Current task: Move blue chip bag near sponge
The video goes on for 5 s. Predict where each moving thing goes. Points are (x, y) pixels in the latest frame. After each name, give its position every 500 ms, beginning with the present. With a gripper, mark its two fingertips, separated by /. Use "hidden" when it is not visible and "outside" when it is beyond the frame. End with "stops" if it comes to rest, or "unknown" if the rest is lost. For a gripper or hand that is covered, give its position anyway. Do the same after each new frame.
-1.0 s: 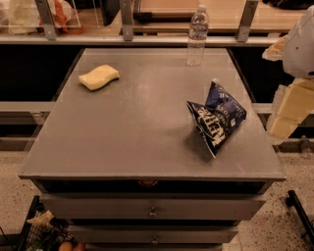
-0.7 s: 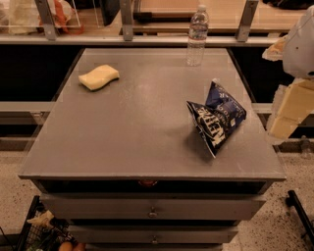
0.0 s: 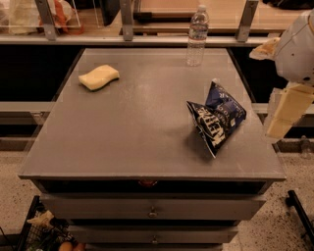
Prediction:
blue chip bag: (217, 118) (217, 118) (217, 118) (216, 119) (219, 115) (226, 106) (235, 89) (244, 78) (239, 71) (203, 58) (164, 49)
robot gripper with yellow fingers: (250, 55)/(270, 139) (223, 65)/(253, 142) (200, 80)/(235, 152) (194, 97)/(217, 145) (201, 105)/(215, 133) (215, 102)/(222, 114) (227, 84)/(232, 91) (235, 73)/(239, 79) (230, 67)/(235, 74) (194, 57)/(198, 63) (155, 50)/(160, 56)

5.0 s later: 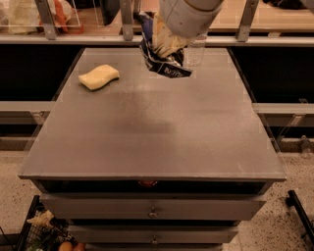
blue chip bag: (164, 49) (124, 56) (113, 59) (116, 61) (122, 62) (120, 58) (116, 54) (115, 62) (113, 71) (115, 74) (115, 74)
robot gripper with yellow fingers: (155, 50)/(160, 56) (116, 55)/(121, 61) (104, 58)/(110, 64) (108, 62)/(114, 67) (114, 62)/(119, 68) (113, 59)/(118, 64) (109, 55)/(114, 61) (104, 51)/(118, 64) (99, 46)/(121, 67) (84, 30)/(133, 74) (79, 25)/(137, 76)

